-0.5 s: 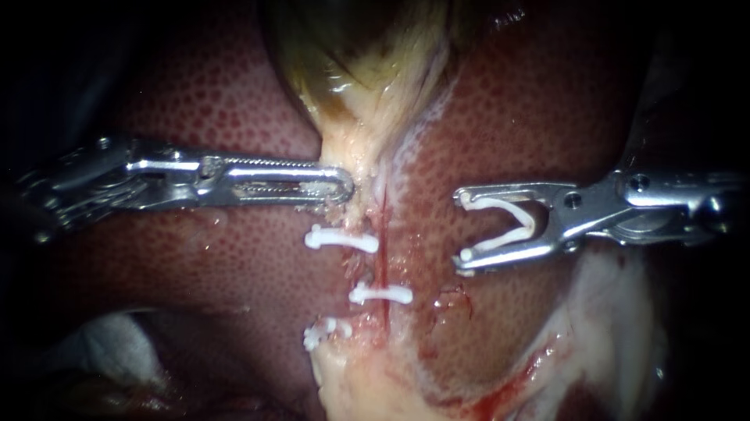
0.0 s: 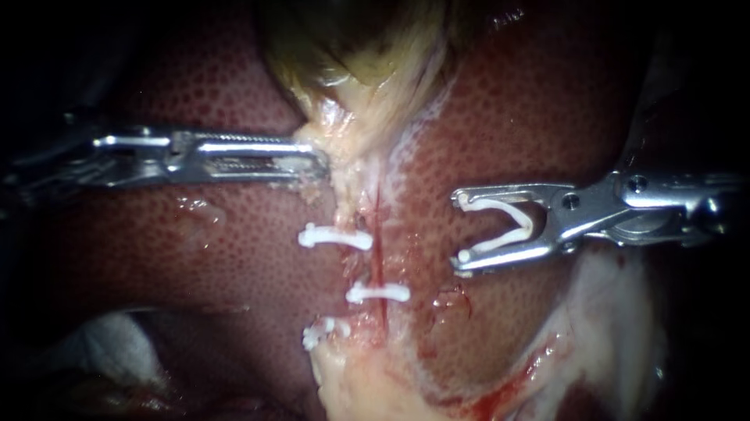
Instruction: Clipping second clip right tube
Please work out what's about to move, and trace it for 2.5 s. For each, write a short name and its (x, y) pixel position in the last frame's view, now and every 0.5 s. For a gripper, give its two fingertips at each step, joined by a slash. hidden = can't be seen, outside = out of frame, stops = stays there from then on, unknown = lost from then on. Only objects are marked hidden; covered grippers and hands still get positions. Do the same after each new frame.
white surgical clip: (498, 227) (497, 228) (411, 249) (389, 267) (366, 284) (353, 295)
left gripper: (325, 156)/(328, 167) (268, 118)/(273, 132) (268, 118)/(273, 132) (270, 120)/(275, 134) stops
right gripper: (454, 196)/(454, 269) (452, 199)/(452, 270) (380, 223)/(371, 284) (357, 245)/(348, 300) (335, 266)/(325, 316) (321, 278)/(312, 325)

